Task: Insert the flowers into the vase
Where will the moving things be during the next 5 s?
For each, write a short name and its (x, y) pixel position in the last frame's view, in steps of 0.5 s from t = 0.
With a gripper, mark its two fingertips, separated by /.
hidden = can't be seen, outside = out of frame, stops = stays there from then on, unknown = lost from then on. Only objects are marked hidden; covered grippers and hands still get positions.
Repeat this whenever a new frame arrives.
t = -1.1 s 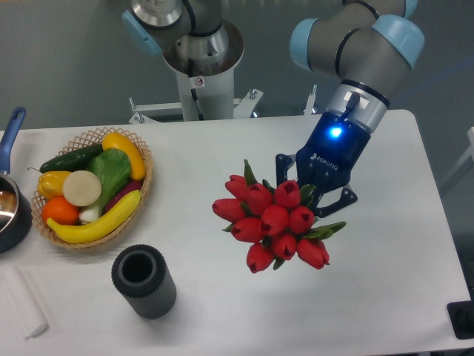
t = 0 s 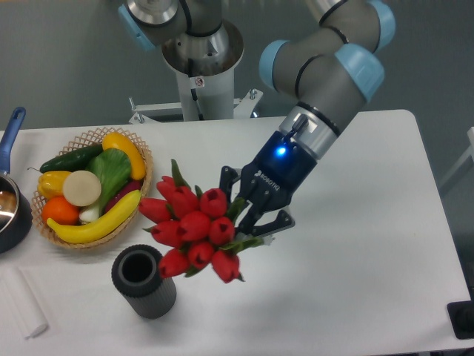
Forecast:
red tulip bouquet: (198, 227) (152, 205) (106, 183) (82, 168) (85, 186) (90, 206) (93, 223) (96, 240) (105, 252) (110, 257) (113, 260)
gripper: (223, 248)/(214, 241) (169, 245)/(162, 236) (127, 226)/(121, 215) (97, 208)/(92, 196) (101, 230)/(96, 219) (106, 242)/(101, 231) (97, 253)/(93, 241) (103, 264)/(98, 252) (112, 269)/(108, 258) (117, 274)/(113, 263) (120, 278)/(116, 267)

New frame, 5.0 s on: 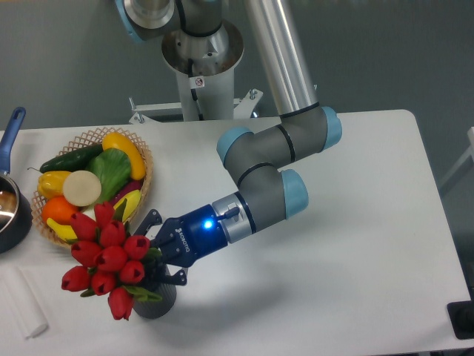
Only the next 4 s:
red tulip bouquet: (113, 260) (114, 259) (114, 260) (119, 263) (128, 264) (137, 262) (136, 252) (134, 246) (137, 245)
dark gray ribbed vase: (144, 282) (144, 282) (144, 282) (144, 282) (144, 282) (147, 283) (153, 287) (158, 290) (159, 291)
gripper: (120, 278)/(116, 267) (121, 276)/(116, 264) (122, 277)/(117, 265) (129, 286)/(118, 261) (139, 291)/(120, 245) (151, 287)/(131, 244) (182, 264)/(159, 228) (204, 253)/(176, 221) (273, 218)/(240, 196)

